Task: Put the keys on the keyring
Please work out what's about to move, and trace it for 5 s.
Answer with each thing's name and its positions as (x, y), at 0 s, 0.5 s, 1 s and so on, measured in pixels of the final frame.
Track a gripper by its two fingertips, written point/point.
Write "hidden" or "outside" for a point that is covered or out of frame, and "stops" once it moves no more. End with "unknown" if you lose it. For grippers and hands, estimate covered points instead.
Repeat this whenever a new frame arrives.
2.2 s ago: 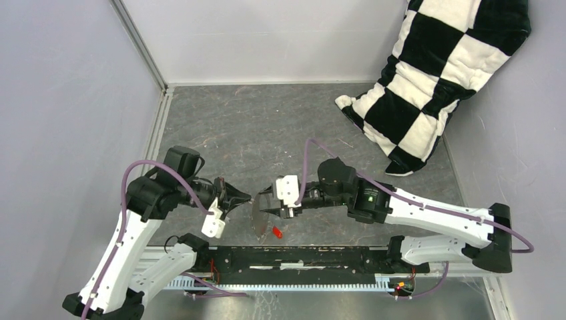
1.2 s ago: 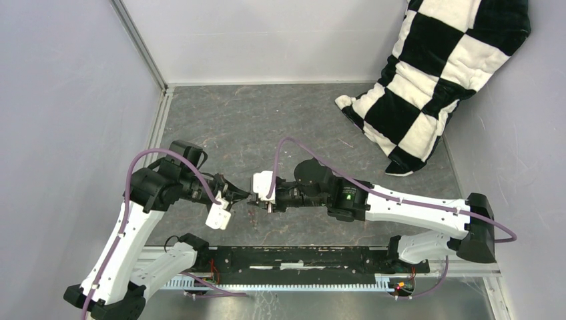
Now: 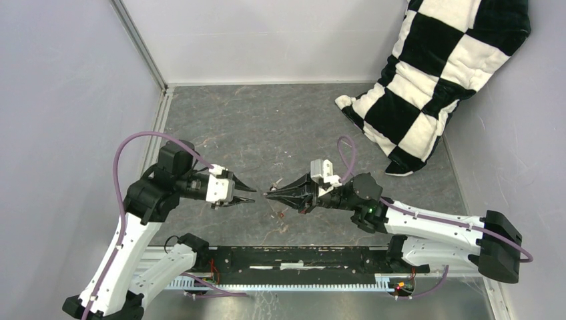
large metal keyring plate: (277, 212) (270, 213) (262, 213) (260, 215) (262, 216) (269, 225) (271, 232) (261, 232) (256, 231) (269, 219) (250, 210)
key with red tag: (280, 215) (273, 222) (266, 229) (264, 232) (265, 233) (274, 254) (277, 244) (262, 249) (258, 245) (267, 229) (246, 221)
robot's left gripper: (257, 192)/(256, 200) (261, 193)/(259, 203) (261, 195)/(259, 204) (259, 197)/(258, 202) (255, 187)/(254, 206) (257, 192)/(256, 204) (256, 189)/(255, 200) (253, 183)/(253, 198) (250, 177)/(251, 197) (246, 176)/(248, 188) (255, 178)/(254, 191)
robot's right gripper: (266, 194)/(266, 194) (263, 196)/(263, 196) (259, 199)/(259, 199) (257, 198)/(257, 198) (263, 199)/(263, 199) (271, 205)/(271, 205) (269, 213)/(269, 213) (258, 214)/(258, 214) (252, 208)/(252, 208) (273, 196)/(273, 196) (259, 190)/(259, 190)

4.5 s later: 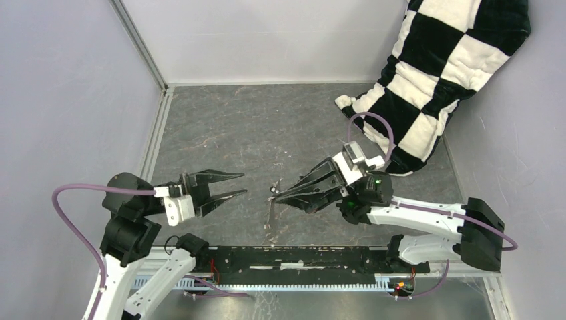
large metal keyring plate: (271, 219) (252, 211) (254, 205) (263, 203) (258, 206) (257, 208) (262, 208) (260, 208) (261, 209) (263, 207) (265, 200)
key with red tag: (268, 230) (248, 221) (255, 220) (265, 214) (257, 213) (261, 215) (276, 216) (264, 214) (259, 220) (271, 219) (266, 215)
robot's left gripper: (245, 174)/(248, 187) (255, 178)/(254, 191) (254, 188)/(253, 199) (255, 186)/(255, 186) (257, 191)/(257, 191) (256, 194)/(256, 194) (256, 194)/(256, 194) (255, 193)/(255, 193) (253, 187)/(252, 199) (259, 181)/(260, 190) (260, 188)/(259, 197)
robot's right gripper: (273, 197)/(273, 197) (259, 190)/(259, 190) (254, 188)/(254, 188) (252, 188)/(252, 185) (252, 174)/(252, 155) (252, 191)/(251, 184) (254, 195)/(253, 186) (253, 191)/(253, 191) (260, 194)/(260, 194) (261, 185)/(261, 185) (267, 181)/(267, 181)

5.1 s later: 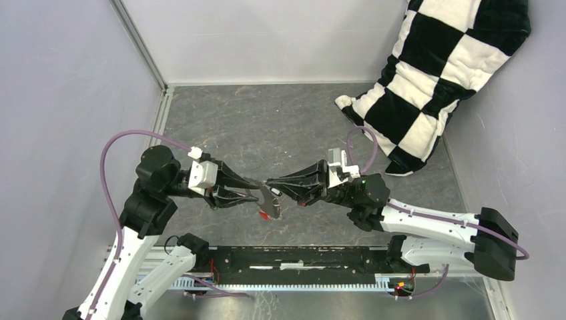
large metal keyring plate: (266, 199) (265, 202) (265, 205) (264, 207) (264, 209) (263, 210) (262, 209) (260, 210) (260, 210) (259, 210) (266, 208)
key with red tag: (264, 215) (274, 213) (274, 214) (274, 215) (273, 216) (272, 217) (266, 218) (260, 218) (258, 216) (257, 217) (284, 220)
robot's right gripper: (267, 181)/(267, 181) (264, 184)/(264, 184) (261, 187)/(261, 187) (259, 188)/(261, 168) (259, 191)/(258, 178) (259, 191)/(259, 187) (259, 189)/(259, 189) (262, 192)/(262, 192) (258, 193)/(258, 193) stops

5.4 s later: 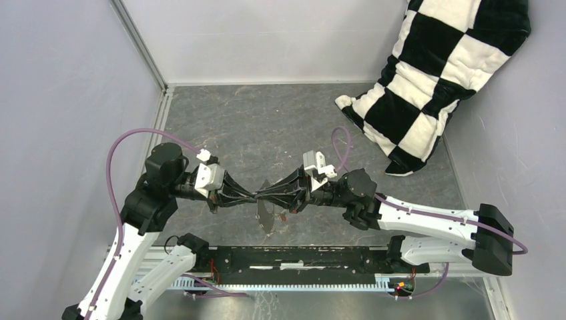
large metal keyring plate: (265, 210) (261, 217) (257, 217) (258, 216) (261, 213) (263, 209) (255, 200) (249, 198) (249, 202) stops
key with red tag: (283, 217) (272, 225) (262, 229) (262, 226) (263, 226) (266, 222) (260, 209) (256, 210) (257, 218) (257, 220) (253, 214)
robot's left gripper: (259, 199)/(259, 199) (257, 204)/(257, 204) (255, 199)/(255, 204) (256, 200)/(256, 202) (257, 201)/(257, 201) (259, 200)/(259, 200) (252, 188)/(252, 188) (241, 187)/(241, 187) stops
robot's right gripper: (255, 194)/(255, 194) (254, 200)/(254, 199) (255, 200)/(255, 200) (255, 200)/(255, 200) (256, 203)/(257, 190) (277, 183)/(289, 157) (286, 184)/(300, 169) (273, 194)/(284, 187) (269, 185)/(277, 183) stops

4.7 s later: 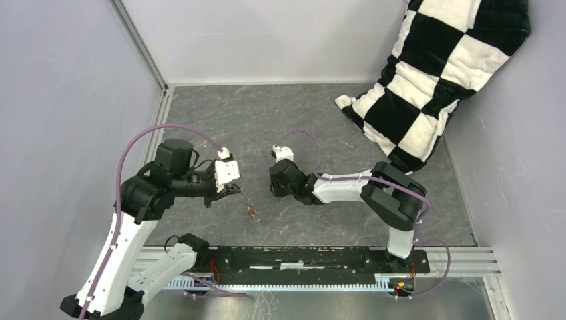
key with black tag: hidden hidden hidden (271, 188) hidden hidden (281, 198) (281, 198) (281, 198) (280, 196) (281, 191)
robot's right gripper: (272, 187)/(277, 185) (271, 186)/(275, 184) (271, 184)/(272, 184) (272, 183)/(272, 183) (264, 182)/(271, 180) (270, 187)/(274, 186) (284, 198)/(292, 193) (282, 200)/(291, 197) (285, 203)/(294, 202) (280, 192)/(287, 192) (283, 188)/(288, 188)

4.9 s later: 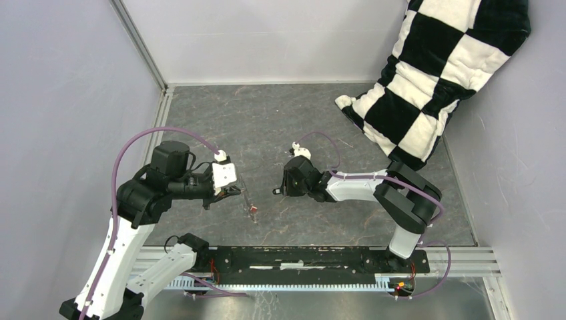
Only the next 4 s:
key with black tag: (279, 191) (288, 188) (287, 188) hidden (290, 188) hidden (287, 187) hidden (302, 193)
robot's right gripper: (282, 188)/(288, 188) (292, 189)/(297, 188) (290, 187)/(292, 186) (278, 189)/(281, 188) (295, 202)/(297, 201) (275, 178)/(281, 176) (288, 188)/(292, 186) (301, 202)/(305, 200) (294, 186)/(302, 183)

